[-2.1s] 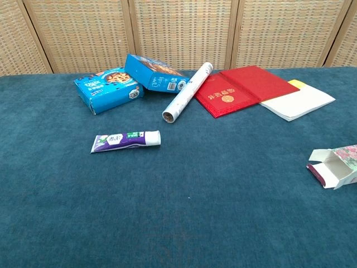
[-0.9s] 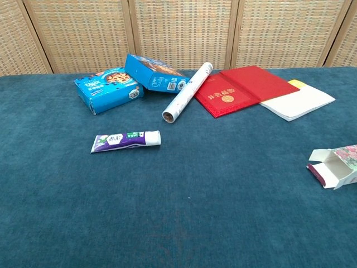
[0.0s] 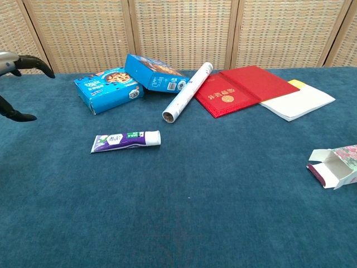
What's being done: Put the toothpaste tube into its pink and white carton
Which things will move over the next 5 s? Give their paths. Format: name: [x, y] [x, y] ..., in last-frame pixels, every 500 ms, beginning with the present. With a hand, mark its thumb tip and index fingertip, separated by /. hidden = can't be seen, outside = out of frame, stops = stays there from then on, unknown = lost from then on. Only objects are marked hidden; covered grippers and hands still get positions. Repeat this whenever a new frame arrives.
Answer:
purple toothpaste tube: [126, 141] [126, 141] [126, 141] [126, 141] [126, 141] [124, 140] [118, 125] [111, 107] [108, 93] [102, 84] [101, 79]
left robot hand: [36, 118]/[54, 78] [73, 131]/[84, 106] [94, 142]/[101, 121] [103, 148]/[109, 128] [110, 153]/[115, 134] [112, 151]/[113, 135] [109, 135]/[107, 120] [102, 114]/[101, 98] [98, 100]/[98, 83] [91, 91]/[90, 73] [91, 86]/[89, 68]
right robot hand: outside outside outside outside outside outside outside outside outside [356, 135]/[343, 94] [356, 154]/[344, 111]

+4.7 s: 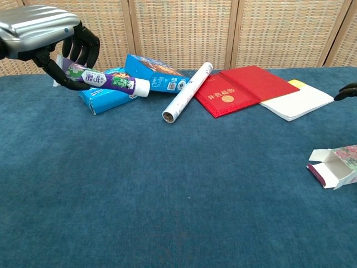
purple toothpaste tube: [100, 80] [102, 78] [102, 84] [103, 83] [108, 79] [125, 75] [159, 81] [177, 93] [175, 102] [182, 105] [188, 103]
pink and white floral carton: [341, 166] [341, 166] [341, 166] [344, 171] [336, 154] [324, 141] [304, 135] [288, 131] [283, 128] [281, 129] [275, 126]
left robot hand: [90, 87]/[89, 69] [91, 86]/[90, 68] [91, 90]/[89, 72] [92, 90]/[90, 71] [97, 86]/[95, 67] [113, 83]/[111, 62] [145, 88]/[143, 66] [162, 100]/[161, 78] [160, 108]/[159, 86] [168, 112]/[167, 90] [173, 112]/[172, 90]
right robot hand: [356, 142]/[334, 99] [356, 162]/[351, 119] [356, 176]/[356, 135] [356, 180]/[354, 149] [345, 169]/[338, 135] [324, 158]/[316, 121] [294, 149]/[286, 111] [276, 145]/[268, 107] [272, 142]/[264, 103] [269, 143]/[262, 104] [262, 139]/[257, 99]

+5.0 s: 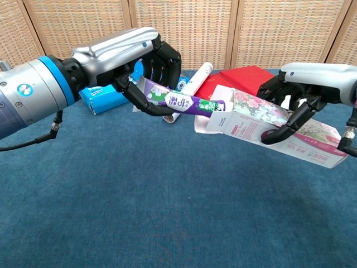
purple toothpaste tube: [188, 103] [192, 102] [200, 102] [210, 102] [214, 100] [215, 88] [230, 73] hidden hidden hidden hidden
pink and white floral carton: [275, 126] [269, 125] [263, 123] [257, 123] [254, 120] [254, 109] [264, 92] [294, 89] [319, 103] [333, 130] [338, 154]
left robot hand: [173, 112]/[172, 90] [179, 110]/[176, 89] [187, 109]/[184, 88] [191, 112]/[195, 90] [190, 113]/[198, 90] [189, 102]/[200, 77] [187, 67]/[204, 35] [163, 28]/[178, 10] [108, 31]/[123, 5] [41, 50]/[58, 18] [10, 61]/[28, 30]
right robot hand: [262, 139]/[257, 99] [254, 135]/[251, 96] [247, 135]/[243, 95] [242, 136]/[237, 95] [239, 133]/[234, 93] [240, 119]/[236, 81] [249, 98]/[250, 65] [281, 90]/[286, 61] [320, 113]/[319, 80] [348, 147]/[342, 110] [356, 165]/[345, 128]

